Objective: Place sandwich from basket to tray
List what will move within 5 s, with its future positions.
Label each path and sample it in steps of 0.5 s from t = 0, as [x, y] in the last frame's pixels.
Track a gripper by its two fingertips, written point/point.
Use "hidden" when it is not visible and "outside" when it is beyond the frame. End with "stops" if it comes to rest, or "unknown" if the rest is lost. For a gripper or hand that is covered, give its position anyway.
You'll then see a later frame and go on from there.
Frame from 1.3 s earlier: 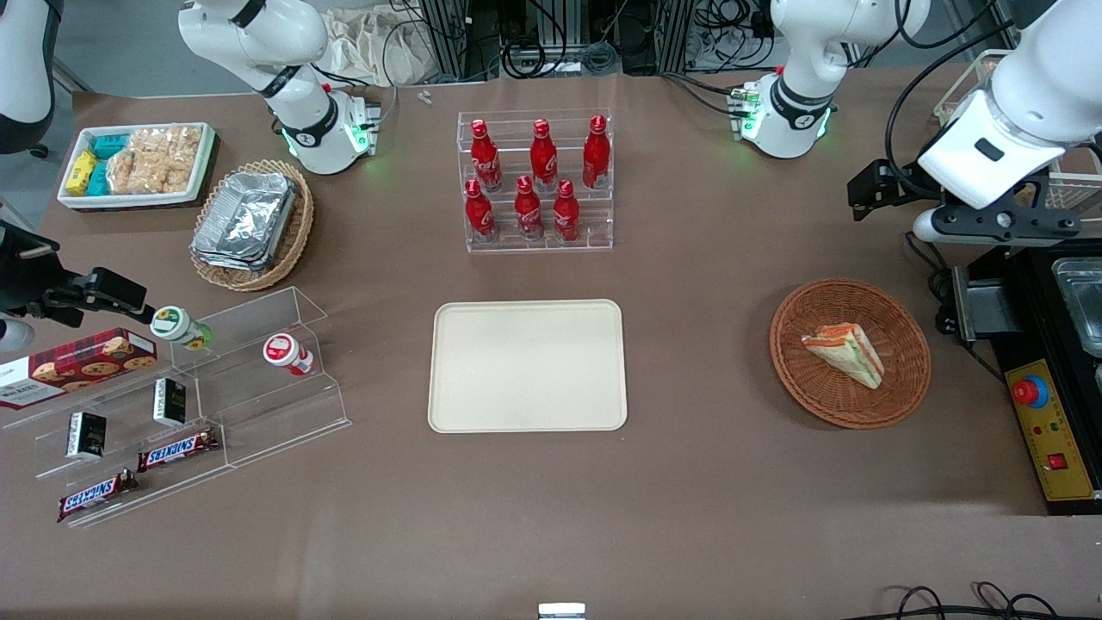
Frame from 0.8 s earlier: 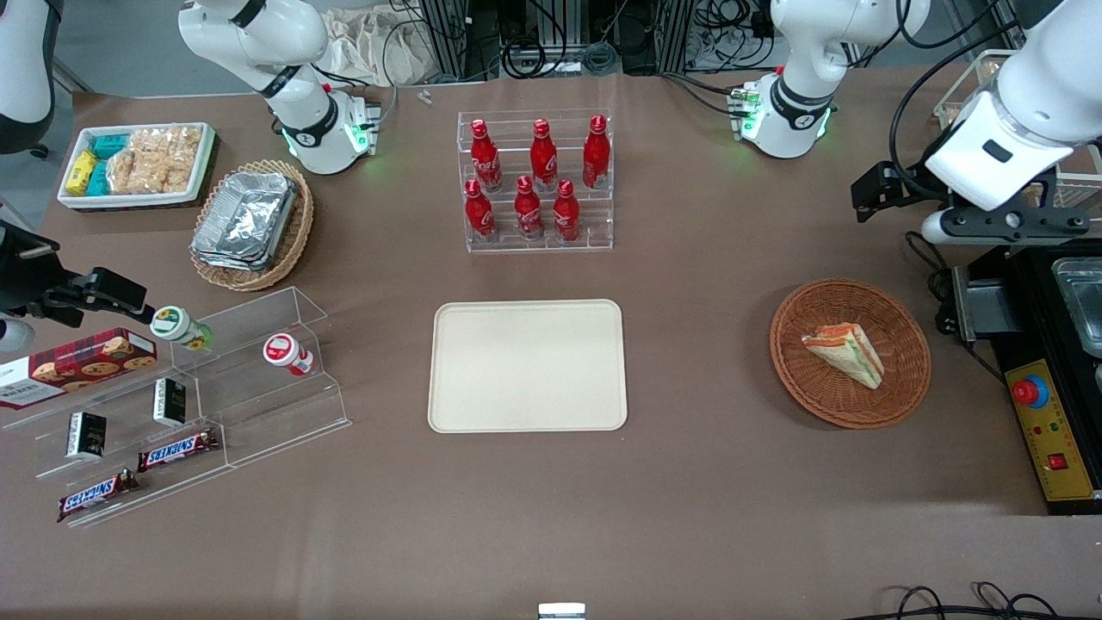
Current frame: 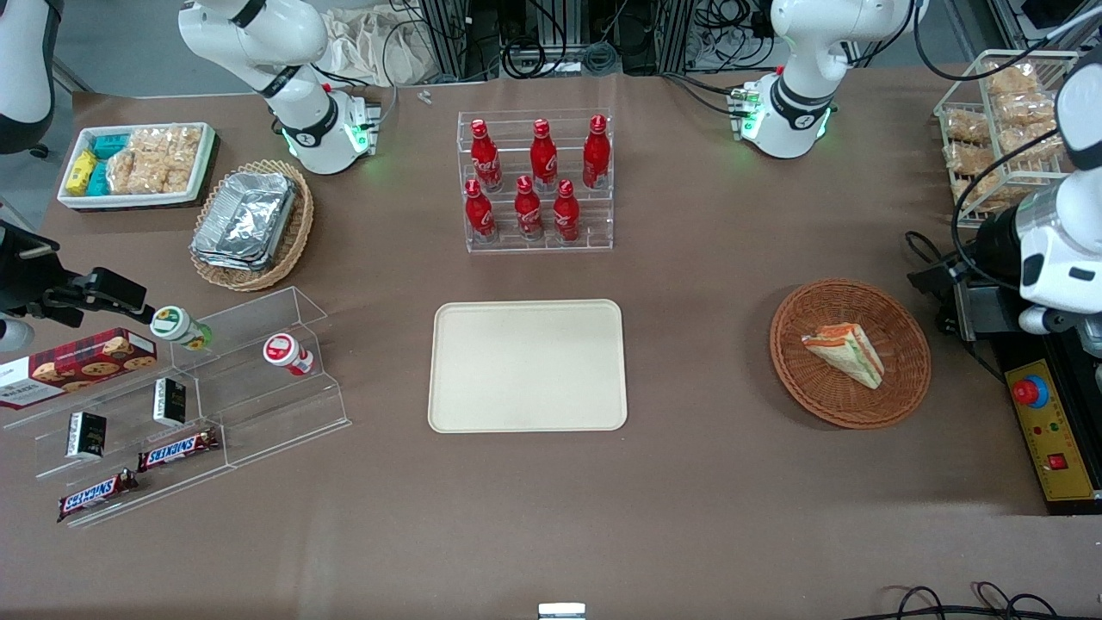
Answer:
triangular sandwich: [845, 351] [845, 351] [845, 351] [845, 351] [849, 348] [871, 308] [784, 276] [695, 289] [627, 313] [602, 333] [600, 343]
gripper: [915, 283]/[967, 252] [889, 314]/[927, 279] [855, 344]/[884, 307] [841, 352]/[867, 317] [840, 351]/[856, 331] [868, 313]/[879, 302] [781, 262]/[791, 257] [663, 251]/[674, 250] [629, 288]/[640, 289] [594, 313]/[603, 314] [591, 325]/[600, 325]

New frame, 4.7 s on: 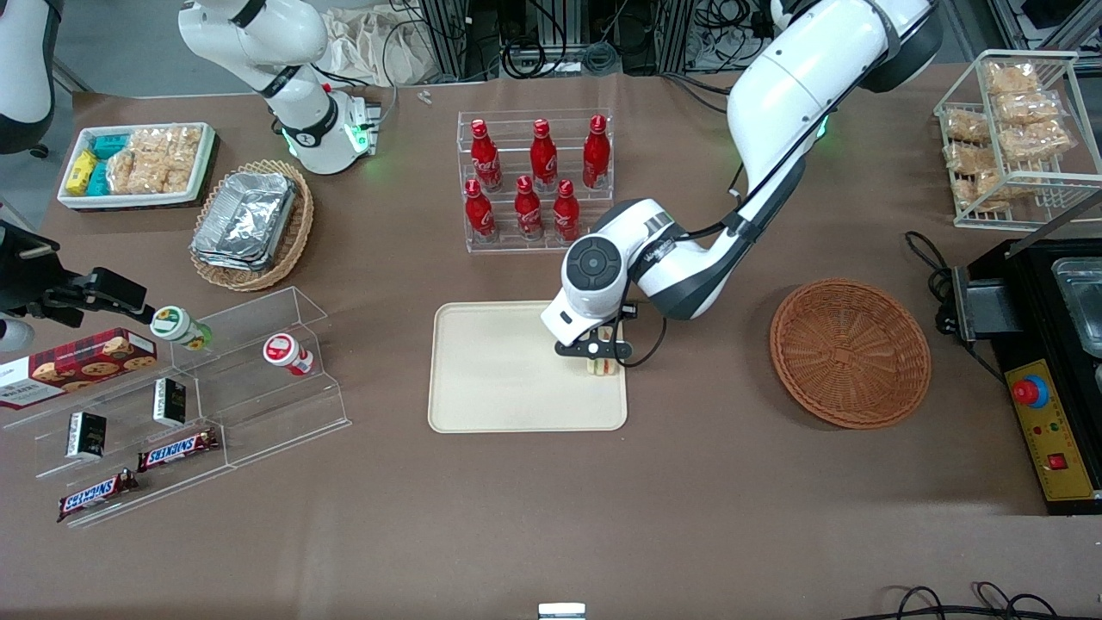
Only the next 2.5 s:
gripper: [594, 321]/[603, 321] [592, 328]/[600, 328] [584, 337]/[620, 337] [614, 289]/[673, 283] [724, 249]/[791, 248] [857, 224]/[930, 225]

